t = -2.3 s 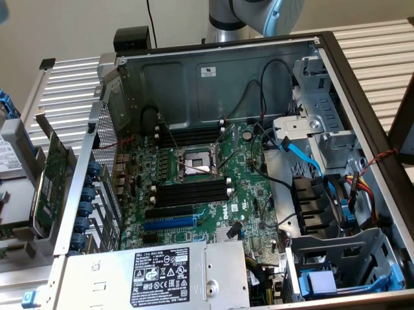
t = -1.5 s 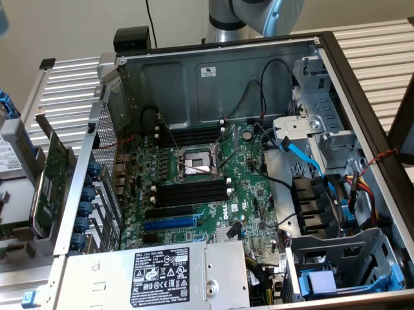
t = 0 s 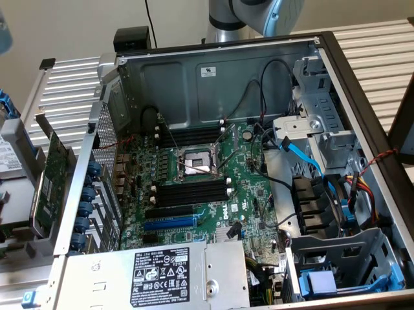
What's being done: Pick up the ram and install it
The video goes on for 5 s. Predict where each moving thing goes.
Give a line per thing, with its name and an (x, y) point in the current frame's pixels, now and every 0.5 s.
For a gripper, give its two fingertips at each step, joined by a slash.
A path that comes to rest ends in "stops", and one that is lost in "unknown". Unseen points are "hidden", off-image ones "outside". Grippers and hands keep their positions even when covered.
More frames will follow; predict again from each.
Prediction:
green RAM stick: (6, 249) (6, 249) (6, 246) (5, 240) (3, 232) (2, 223) (2, 214) (2, 203) (4, 191) (6, 180) (9, 168)

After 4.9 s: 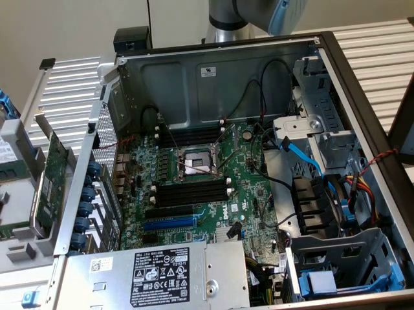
green RAM stick: (9, 171) (11, 156) (14, 140) (17, 123) (24, 119) (32, 115) (39, 112) (49, 111) (60, 108) (71, 105) (85, 99)
black robot gripper: outside outside outside (5, 124)/(7, 119) (19, 119)/(21, 114) (33, 115)/(35, 110) (47, 110)/(49, 105) (59, 109)/(61, 104) (72, 107)/(74, 101) (86, 103)/(87, 98) (99, 97)/(101, 92)

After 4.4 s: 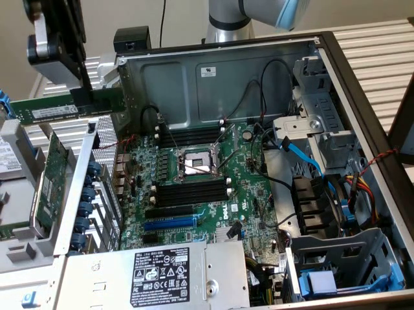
green RAM stick: (69, 106) (82, 100) (96, 94) (110, 88) (123, 81) (136, 74) (147, 67) (158, 62) (160, 62) (162, 63) (166, 67)
black robot gripper: (83, 104)/(84, 99) (97, 98)/(98, 93) (111, 92)/(111, 87) (124, 86)/(125, 81) (138, 79)/(138, 74) (151, 71)/(151, 66) (162, 64)/(163, 60) (173, 59)/(173, 55) (174, 59)/(175, 55) (176, 61)/(177, 57) (180, 65)/(180, 61)

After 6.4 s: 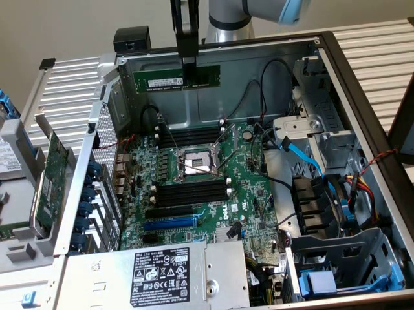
green RAM stick: (177, 79) (182, 83) (185, 88) (186, 93) (187, 96) (187, 100) (188, 104) (188, 107) (189, 110) (189, 113) (189, 118)
black robot gripper: (190, 77)/(190, 73) (195, 82)/(195, 77) (198, 87)/(198, 82) (198, 92)/(198, 87) (199, 96)/(199, 91) (199, 99)/(199, 95) (199, 103)/(199, 98) (200, 106)/(200, 102) (200, 109)/(200, 105) (200, 113)/(200, 108) (201, 116)/(201, 112)

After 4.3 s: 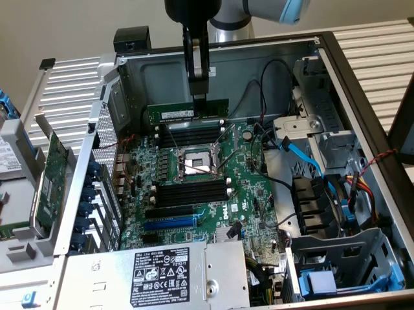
green RAM stick: (189, 112) (189, 116) (189, 119) (189, 122) (191, 126) (192, 129) (193, 132) (194, 135) (194, 138) (194, 142) (194, 146)
black robot gripper: (200, 111)/(200, 107) (200, 115)/(200, 110) (201, 118)/(201, 114) (201, 121)/(201, 117) (202, 124)/(202, 120) (203, 127)/(203, 123) (204, 130)/(204, 126) (204, 134)/(204, 129) (204, 137)/(204, 132) (205, 141)/(205, 136) (205, 145)/(205, 140)

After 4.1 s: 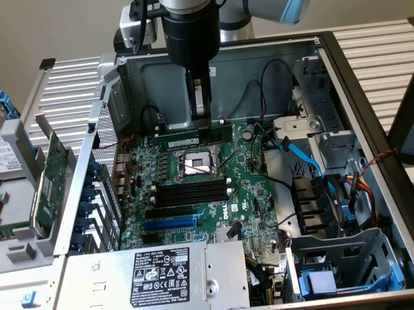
green RAM stick: (194, 138) (194, 143) (194, 147) (195, 151) (194, 153) (193, 155) (193, 156) (192, 158) (191, 160) (189, 162) (188, 162)
black robot gripper: (204, 138)/(204, 133) (205, 141)/(205, 137) (205, 145)/(205, 141) (205, 149)/(205, 145) (204, 151)/(204, 147) (204, 153)/(204, 149) (203, 156)/(203, 151) (202, 157)/(202, 153) (202, 159)/(202, 154) (199, 161)/(199, 156) (198, 161)/(198, 156)

